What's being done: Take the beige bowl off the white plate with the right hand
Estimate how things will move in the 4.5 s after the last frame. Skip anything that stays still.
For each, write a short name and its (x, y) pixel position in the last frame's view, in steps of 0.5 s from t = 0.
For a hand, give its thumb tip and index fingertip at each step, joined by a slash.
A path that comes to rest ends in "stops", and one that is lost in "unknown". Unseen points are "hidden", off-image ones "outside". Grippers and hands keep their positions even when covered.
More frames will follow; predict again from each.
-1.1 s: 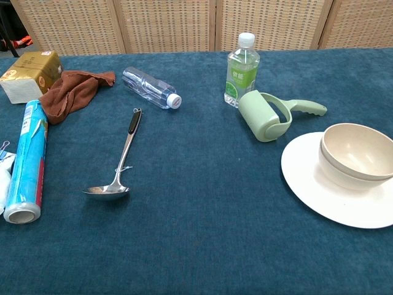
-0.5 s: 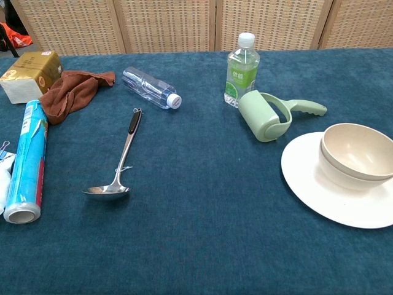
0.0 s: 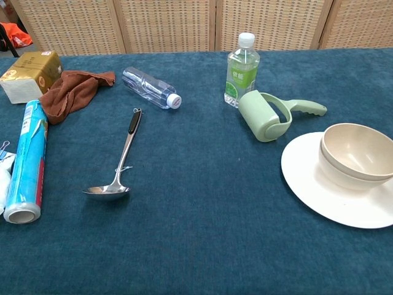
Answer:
beige bowl: (358, 154) (358, 154) (358, 154) (357, 153) (355, 144) (355, 109) (356, 80) (361, 92) (363, 99) (364, 99)
black robot hand: outside outside (387, 182)/(379, 166) (380, 179)/(377, 171) (380, 169)/(381, 163) (379, 133)/(380, 126) (372, 99)/(373, 93) (373, 107)/(367, 87) (377, 114)/(360, 73) outside

